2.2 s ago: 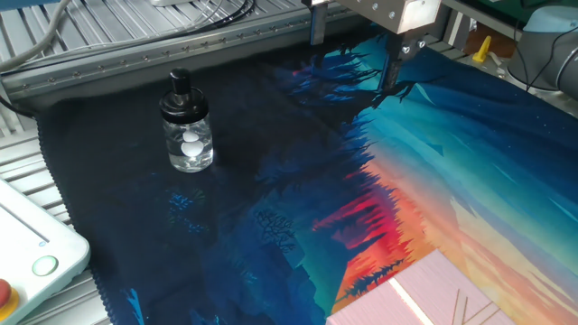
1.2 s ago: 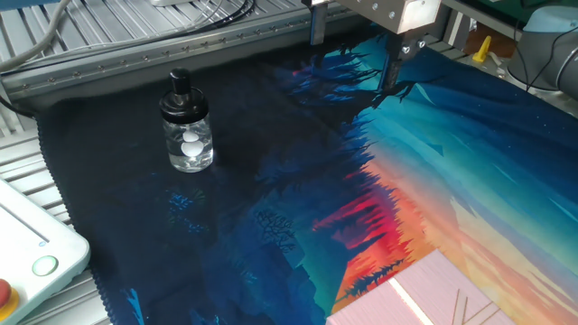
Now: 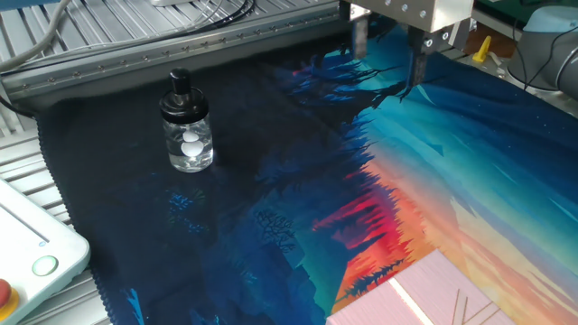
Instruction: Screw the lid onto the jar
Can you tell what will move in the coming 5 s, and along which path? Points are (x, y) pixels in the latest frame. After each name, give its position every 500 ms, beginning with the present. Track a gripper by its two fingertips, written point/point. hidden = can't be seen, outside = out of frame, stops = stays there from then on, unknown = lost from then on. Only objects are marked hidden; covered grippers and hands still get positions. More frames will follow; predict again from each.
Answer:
gripper: (387, 66)/(382, 63) (387, 66)/(382, 63) (382, 66)/(377, 63) (365, 63)/(360, 61) (346, 66)/(341, 64) (317, 73)/(313, 71) (295, 71)/(290, 68) (281, 65)/(277, 62) (270, 61)/(267, 58) (274, 67)/(270, 65) (251, 59)/(247, 55)

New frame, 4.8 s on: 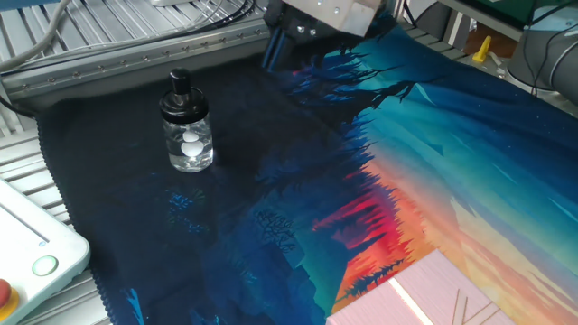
gripper: (268, 66)/(263, 63) (234, 47)/(231, 43) (196, 1)/outside outside outside (190, 19)/(188, 15) (260, 65)/(256, 62) (343, 93)/(338, 91) (342, 73)/(338, 71) (331, 63)/(327, 60) (326, 59)/(322, 56)

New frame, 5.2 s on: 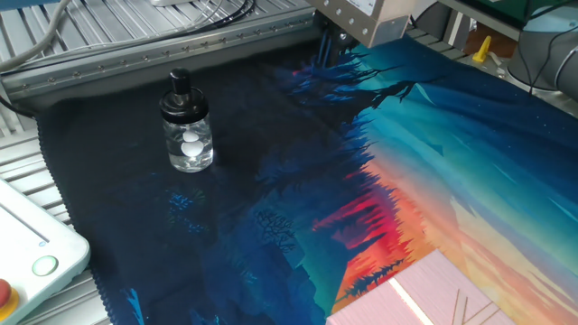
gripper: (328, 58)/(324, 55) (334, 56)/(331, 53) (321, 69)/(318, 66) (288, 69)/(285, 66) (285, 69)/(282, 65) (248, 69)/(246, 66) (199, 64)/(197, 60) (190, 62)/(188, 59) (206, 62)/(204, 59) (184, 66)/(181, 63) (138, 66)/(134, 63)

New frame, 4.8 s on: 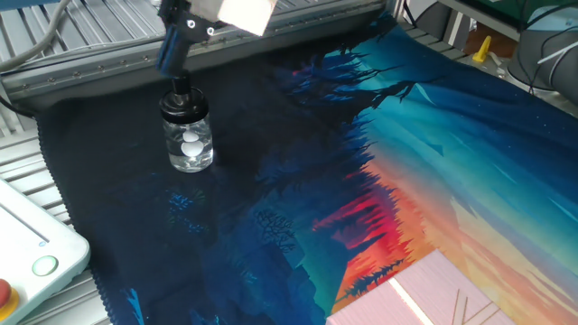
gripper: (158, 69)/(155, 67) (129, 65)/(126, 62) (136, 113)/(133, 110) (160, 138)/(157, 135) (199, 116)/(195, 113) (218, 110)/(215, 107) (237, 112)/(234, 108) (234, 113)/(231, 110) (224, 144)/(221, 141) (235, 131)/(233, 128) (228, 96)/(226, 93)

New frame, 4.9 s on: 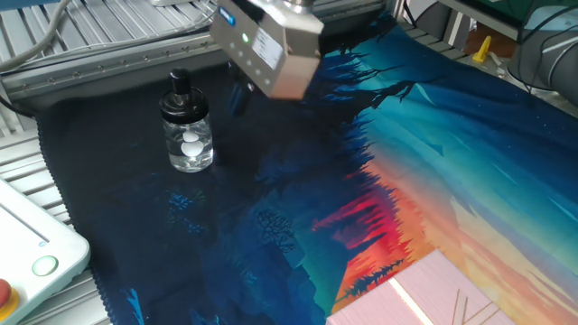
gripper: (232, 105)/(230, 102) (221, 82)/(219, 79) (220, 84)/(213, 75) (214, 83)/(203, 67) (209, 78)/(189, 54) (198, 76)/(184, 61) (197, 79)/(183, 65) (193, 82)/(179, 69) (186, 85)/(172, 73) (179, 83)/(172, 77) (179, 82)/(172, 77)

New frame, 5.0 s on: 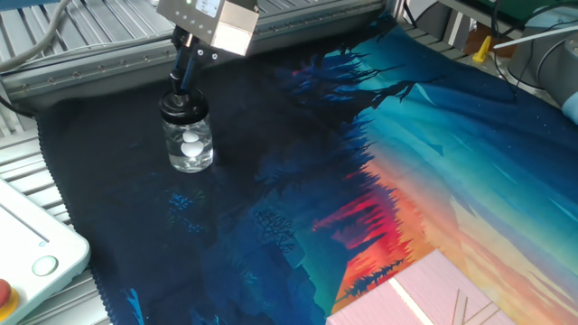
black lid with knob: (183, 99) (175, 97) (166, 92) (161, 90) (160, 94) (166, 97) (172, 98) stops
clear glass jar: (189, 142) (182, 140) (176, 135) (173, 135) (173, 138) (175, 139) (177, 140) stops
gripper: (179, 83)/(172, 77) (175, 81)/(169, 75) (167, 76)/(165, 73) (161, 74)/(161, 72) (155, 81)/(154, 74) (164, 90)/(160, 76) (172, 94)/(165, 78) (179, 96)/(168, 80) (188, 93)/(171, 78) (202, 92)/(180, 79) (208, 87)/(182, 76)

